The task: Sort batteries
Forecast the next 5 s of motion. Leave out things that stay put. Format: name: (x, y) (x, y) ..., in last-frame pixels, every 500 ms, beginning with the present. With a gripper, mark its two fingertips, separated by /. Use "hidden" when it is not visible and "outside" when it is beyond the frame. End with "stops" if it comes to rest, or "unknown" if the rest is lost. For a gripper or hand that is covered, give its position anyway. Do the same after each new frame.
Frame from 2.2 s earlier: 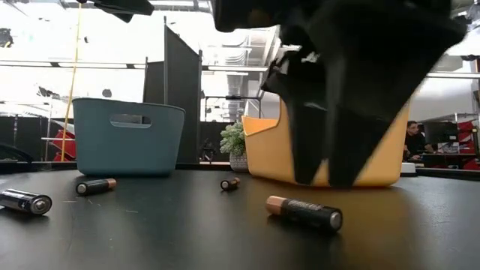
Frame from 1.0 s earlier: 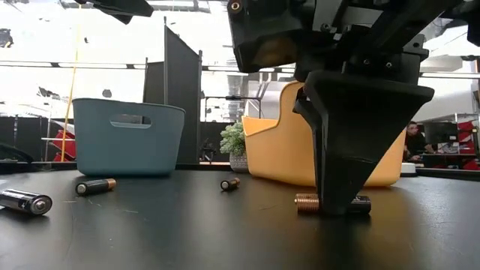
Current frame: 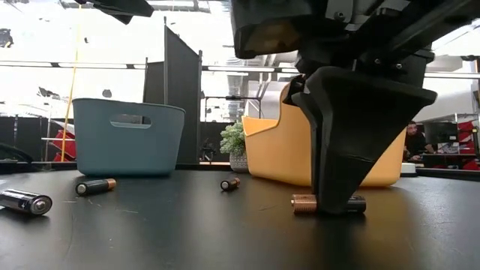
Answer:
black and copper battery: (329, 204) (280, 190) (237, 77) hidden hidden hidden hidden hidden hidden hidden hidden
left gripper: (150, 15)/(153, 10) (150, 15)/(153, 10) (150, 16)/(153, 10) (151, 20)/(154, 15) (153, 44)/(156, 39) (155, 72)/(158, 68) (160, 86)/(163, 83) (145, 72)/(149, 69) (142, 76)/(145, 73) stops
right gripper: (332, 214)/(324, 208) (284, 199)/(276, 193) (240, 84)/(233, 79) outside outside outside (245, 20)/(241, 16) (239, 84)/(217, 82) (243, 169)/(218, 160) (240, 181)/(222, 175) (237, 191)/(226, 188)

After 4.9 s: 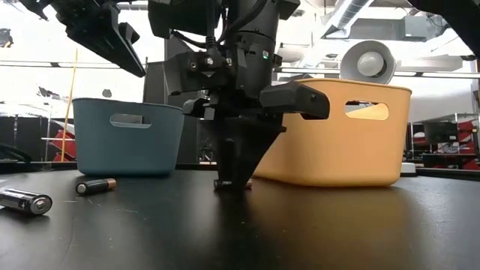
small black and copper battery: (233, 184) (231, 184) (227, 112) (222, 40) (253, 58) hidden hidden hidden hidden hidden hidden
small black and copper battery: (96, 187) (96, 187) (96, 187) (96, 187) (96, 187) (96, 187) (96, 187) (96, 187) (96, 187) (99, 187) (110, 182)
left gripper: (142, 76)/(145, 73) (142, 76)/(145, 73) (139, 76)/(143, 73) (136, 76)/(140, 73) (114, 110)/(129, 107) (97, 151)/(127, 144) (89, 168)/(127, 158) (79, 173)/(125, 160) (68, 177)/(121, 161) (74, 185)/(119, 171) (92, 188)/(126, 178)
right gripper: (239, 191)/(226, 187) (233, 191)/(227, 188) (226, 117)/(221, 114) (220, 43)/(215, 39) (254, 61)/(251, 58) (269, 94)/(267, 91) (280, 107)/(275, 105) outside outside outside outside

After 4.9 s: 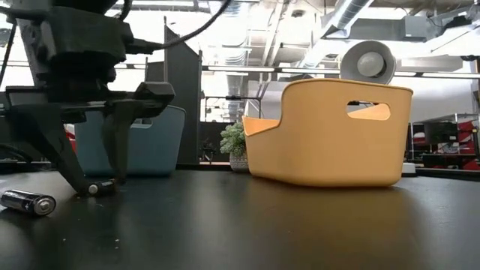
small black and copper battery: (103, 187) (135, 162) (166, 137) (197, 112) (244, 53) (269, 83) hidden hidden hidden hidden hidden
left gripper: (85, 194)/(121, 183) (121, 168)/(147, 159) (157, 142)/(174, 135) (193, 116)/(200, 111) (242, 57)/(246, 52) (267, 83)/(272, 80) (260, 78)/(269, 75) outside outside outside outside

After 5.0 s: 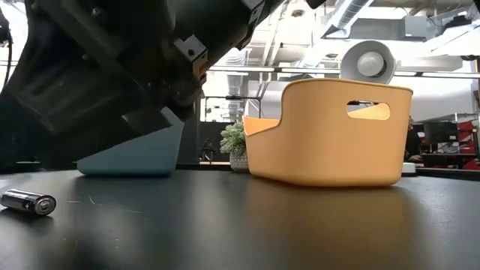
black and silver battery: (29, 202) (25, 201) (24, 200) (21, 200) (35, 191) (64, 130) (123, 66) (147, 77) hidden hidden hidden
right gripper: (0, 173)/(47, 165) (10, 216)/(35, 200) (27, 208)/(36, 201) (24, 206)/(32, 200) (47, 196)/(54, 191) (74, 134)/(81, 131) (128, 69)/(132, 66) (146, 74)/(152, 72) (132, 58)/(149, 56) outside outside

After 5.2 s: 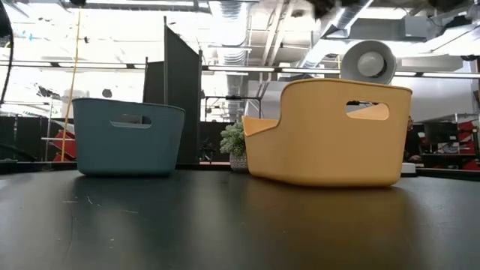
left gripper: outside outside outside (115, 48)/(113, 44) (107, 40)/(106, 37) (104, 46)/(103, 41) (103, 49)/(102, 44) (103, 42)/(102, 37) (111, 49)/(109, 45) (124, 78)/(121, 68) (138, 93)/(136, 83)
right gripper: outside outside outside (385, 41)/(386, 37) (385, 44)/(387, 41) (388, 57)/(389, 53) (389, 69)/(390, 65) (389, 72)/(390, 69) (387, 73)/(388, 69) (380, 78)/(381, 74) (373, 81)/(375, 78)

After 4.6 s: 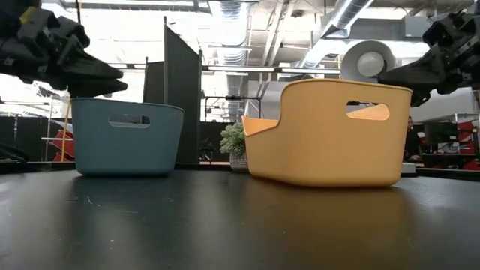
blue plastic bin: (127, 137) (127, 137) (127, 137) (125, 135) (126, 128) stops
left gripper: (127, 86)/(123, 74) (141, 94)/(139, 86) (149, 105)/(150, 99) (151, 121)/(154, 118) (154, 117)/(161, 111) (129, 79)/(133, 76) (104, 88)/(106, 84) (111, 116)/(114, 112) (124, 125)/(128, 121) (126, 126)/(131, 123) (129, 127)/(133, 124)

